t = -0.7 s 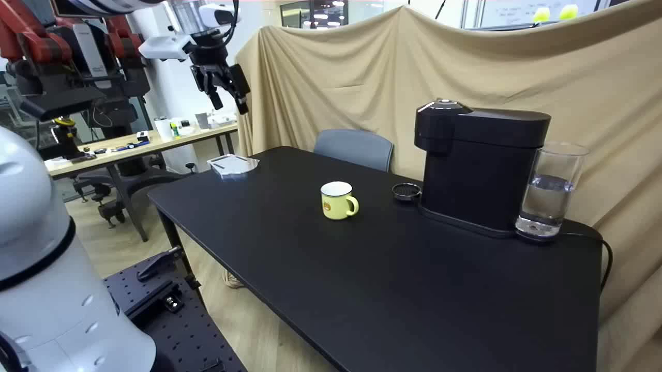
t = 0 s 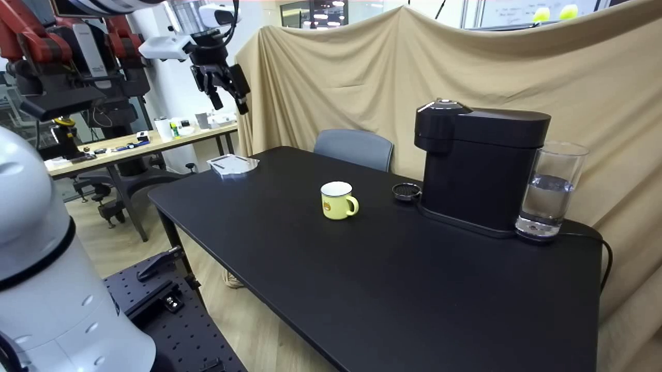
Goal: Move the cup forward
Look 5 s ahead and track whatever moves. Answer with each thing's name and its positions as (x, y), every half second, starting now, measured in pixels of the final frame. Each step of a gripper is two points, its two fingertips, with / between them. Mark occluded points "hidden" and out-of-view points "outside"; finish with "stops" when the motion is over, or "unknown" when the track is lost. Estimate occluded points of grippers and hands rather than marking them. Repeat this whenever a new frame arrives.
gripper: (244, 112)/(221, 108) (244, 112)/(221, 108) (258, 112)/(235, 109) (308, 136)/(285, 132) (332, 157)/(309, 151) (332, 168)/(309, 162) (336, 191)/(313, 185) (337, 195)/(316, 191) (335, 193)/(325, 192) (331, 194)/(328, 193) (319, 189)/(316, 189)

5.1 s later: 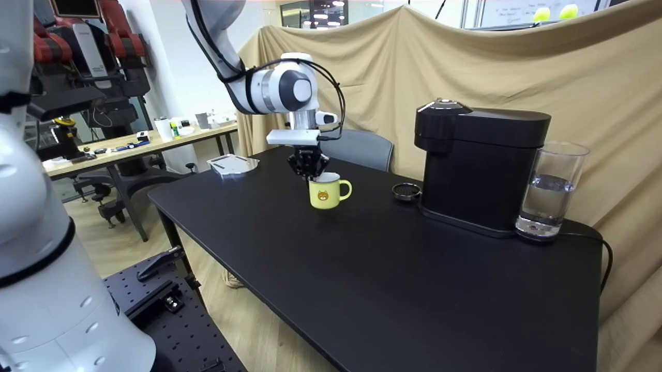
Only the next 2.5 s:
yellow cup: (327, 191) (307, 200) (296, 218) stops
gripper: (314, 187)/(311, 187) (294, 195)/(291, 195) (283, 212)/(280, 212) (285, 216)/(282, 215) (288, 214)/(273, 209) (282, 195)/(258, 188)

